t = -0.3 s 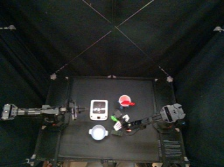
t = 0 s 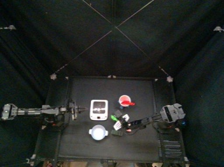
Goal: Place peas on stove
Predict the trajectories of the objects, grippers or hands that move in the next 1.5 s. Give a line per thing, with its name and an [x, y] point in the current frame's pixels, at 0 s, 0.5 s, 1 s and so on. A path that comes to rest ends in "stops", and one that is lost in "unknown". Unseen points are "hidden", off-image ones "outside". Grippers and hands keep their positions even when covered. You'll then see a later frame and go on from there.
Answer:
green toy pea pod: [114, 119] [110, 113] [105, 110] [101, 107]
robot's right gripper: [115, 120] [110, 115] [104, 109] [101, 108]

